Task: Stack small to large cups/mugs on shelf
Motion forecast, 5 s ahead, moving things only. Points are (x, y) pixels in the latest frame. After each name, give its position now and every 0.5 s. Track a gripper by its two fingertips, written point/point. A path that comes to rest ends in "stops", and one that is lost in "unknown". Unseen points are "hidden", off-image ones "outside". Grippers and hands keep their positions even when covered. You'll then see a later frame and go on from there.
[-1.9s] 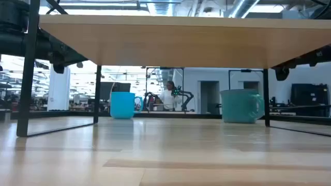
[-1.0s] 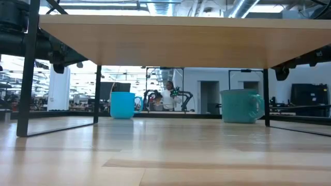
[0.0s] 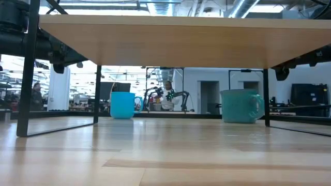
right gripper: (245, 61)/(259, 64) (245, 61)/(259, 64) (245, 61)/(259, 64) (245, 61)/(259, 64) (245, 61)/(259, 64) (245, 61)/(259, 64) (245, 59)/(259, 62) (245, 55)/(258, 57) (244, 46)/(258, 48) (243, 38)/(257, 40) (238, 38)/(253, 40)

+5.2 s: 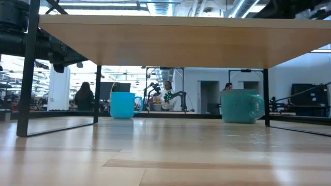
large teal mug: (242, 106) (242, 106) (242, 106) (241, 106) (241, 106) (241, 106) (236, 102) (227, 85) (221, 71) hidden (216, 1)
right gripper: (235, 38)/(251, 41) (238, 55)/(251, 57) (243, 76)/(252, 78) (244, 93)/(253, 93) (245, 95)/(251, 96) (246, 98)/(249, 98) (241, 94)/(244, 94) (231, 77)/(235, 77) (224, 50)/(227, 50) (223, 18)/(226, 18) (226, 0)/(229, 0)

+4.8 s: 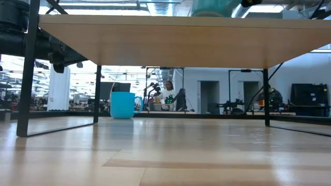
large teal mug: (215, 1) (218, 1) (220, 1) (222, 1) (235, 1) (248, 0) stops
right gripper: (226, 0)/(229, 0) outside outside outside outside outside outside outside outside (266, 3)/(279, 11) outside

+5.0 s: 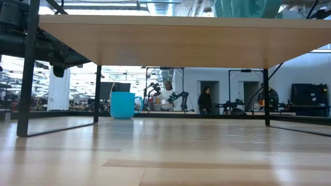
right gripper: outside outside outside outside outside outside outside (290, 0)/(301, 3) (287, 0)/(298, 6) (285, 0)/(295, 4) (283, 0)/(294, 3)

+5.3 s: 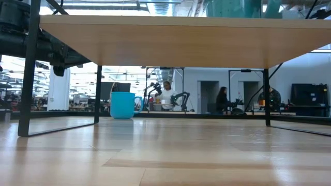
left gripper: (98, 60)/(110, 59) (98, 60)/(110, 59) (98, 60)/(110, 59) (98, 60)/(110, 59) (99, 60)/(110, 59) (99, 60)/(110, 58) (99, 60)/(110, 58) (98, 58)/(109, 56) (95, 52)/(108, 49) (98, 57)/(111, 51) (109, 73)/(118, 67)
right gripper: outside outside outside outside outside outside (262, 11)/(280, 16) (251, 28)/(266, 32) (249, 34)/(263, 37) stops

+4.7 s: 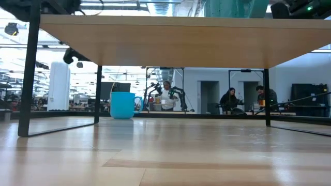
small blue mug: (125, 105) (125, 105) (125, 105) (125, 105) (125, 105) (124, 105) (132, 85) (142, 49) (150, 18) (156, 4) (160, 2)
left gripper: (101, 62)/(113, 53) (115, 80)/(122, 77) (113, 87)/(120, 84) (111, 93)/(118, 91) (109, 100)/(117, 98) (112, 99)/(116, 98) (123, 79)/(126, 78) (132, 42)/(135, 41) (137, 10)/(140, 9) (139, 1)/(142, 1) (141, 0)/(144, 0)

